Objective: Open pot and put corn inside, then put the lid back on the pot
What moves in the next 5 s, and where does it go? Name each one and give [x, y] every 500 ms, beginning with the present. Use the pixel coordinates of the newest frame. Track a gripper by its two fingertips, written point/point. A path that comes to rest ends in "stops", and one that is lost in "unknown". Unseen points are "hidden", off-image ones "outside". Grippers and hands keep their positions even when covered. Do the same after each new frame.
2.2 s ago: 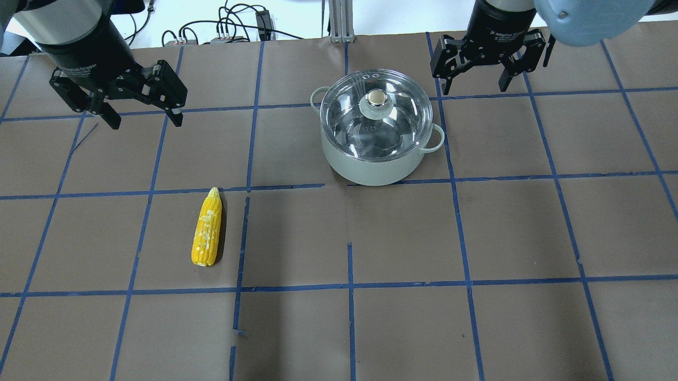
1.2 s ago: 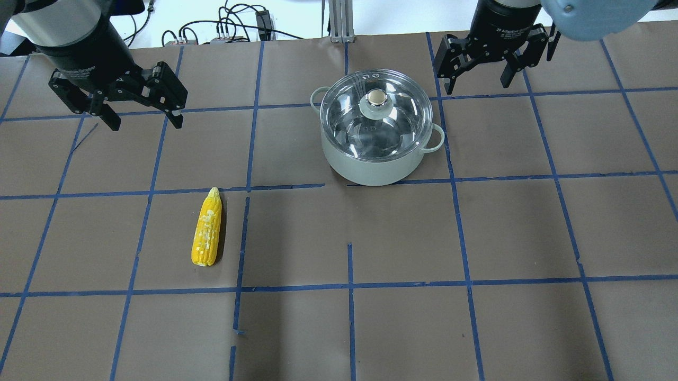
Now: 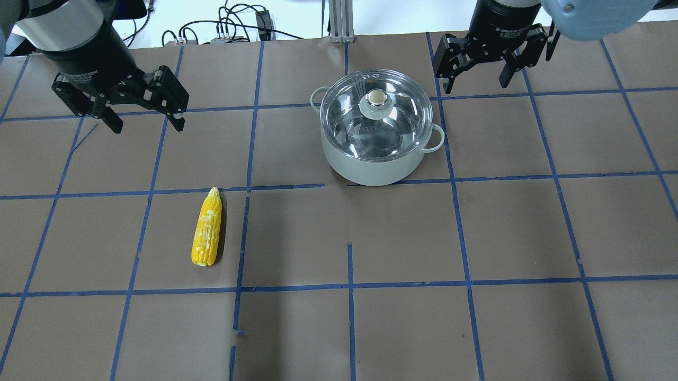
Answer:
robot's right gripper: [448, 90]/[500, 85] [447, 91]/[499, 86] [446, 92]/[497, 86] [437, 77]/[490, 74] [369, 67]/[416, 66] [356, 80]/[400, 82] [356, 93]/[399, 96] [357, 97]/[398, 99] [357, 96]/[398, 99] [359, 99]/[395, 101] [361, 100]/[392, 102]

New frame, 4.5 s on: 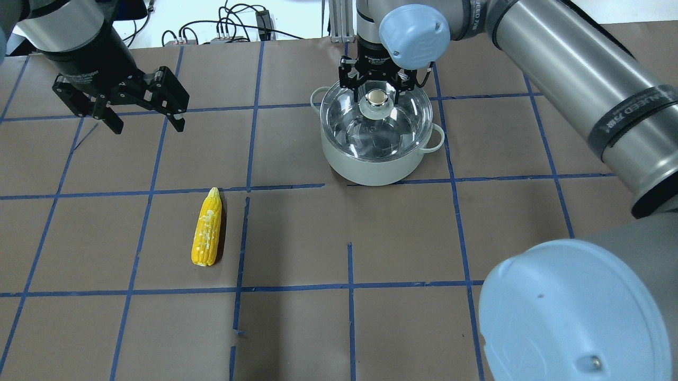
glass pot lid: [376, 115] [376, 115] [377, 115] [386, 102] [424, 79] [462, 69] [474, 98] [476, 119] [478, 117] [487, 114] [492, 111]
yellow corn cob: [208, 228] [208, 228] [208, 228] [208, 228] [208, 228] [208, 228] [208, 228] [207, 218] [212, 184] [260, 121] [315, 108]
robot's left gripper: [125, 131]/[181, 129] [124, 131]/[181, 129] [124, 131]/[181, 129] [124, 134]/[180, 132] [143, 177]/[191, 175] [177, 223]/[217, 222] [192, 236]/[227, 236] [201, 232]/[218, 231] [205, 194]/[221, 194] [251, 131]/[269, 129] [323, 99]/[334, 96]
robot's right gripper: [359, 99]/[395, 101] [362, 100]/[392, 102] [366, 100]/[388, 102] [373, 87]/[397, 88] [411, 53]/[438, 55] [457, 41]/[487, 44] [463, 78]/[494, 80] [465, 101]/[495, 103] [467, 97]/[497, 99] [476, 93]/[506, 95] [483, 92]/[513, 94]

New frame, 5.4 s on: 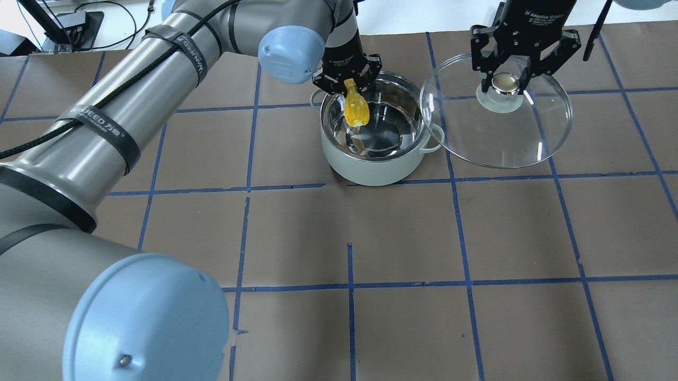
glass pot lid: [496, 110] [500, 108] [504, 107] [500, 104] [465, 95] [410, 88] [384, 90] [381, 98] [380, 104] [379, 108] [379, 110]
yellow corn cob: [355, 102] [364, 113] [367, 124] stops
robot's left gripper: [347, 99]/[358, 96] [357, 111]/[367, 109] [346, 113]/[380, 106] [325, 100]/[366, 92] [232, 89]/[278, 88] [138, 110]/[192, 108] [125, 119]/[182, 114] [127, 125]/[184, 119] stops
robot's right gripper: [485, 89]/[516, 92] [489, 87]/[520, 89] [494, 86]/[524, 88] [491, 85]/[522, 87] [461, 76]/[491, 77] [396, 69]/[423, 69] [373, 73]/[397, 73] [372, 82]/[395, 81] [371, 88]/[394, 87] [371, 92]/[393, 91] [370, 95]/[393, 94]

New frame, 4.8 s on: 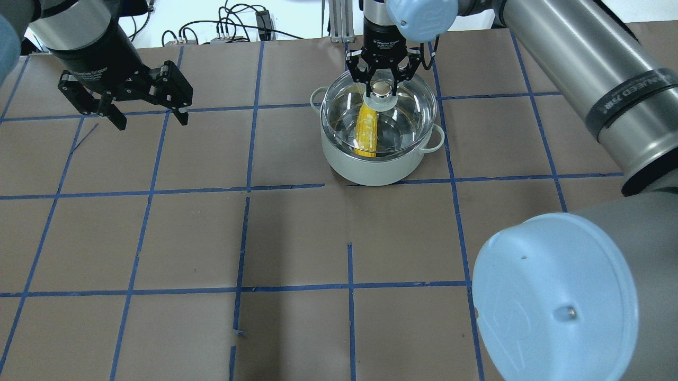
robot's right gripper: [370, 94]/[393, 93] [370, 95]/[392, 94] [371, 97]/[394, 96] [370, 97]/[392, 97] [365, 100]/[387, 99] [366, 101]/[389, 100] [367, 99]/[389, 98] [362, 96]/[397, 94] [388, 71]/[432, 70] [432, 50]/[483, 51] [453, 78]/[506, 79]

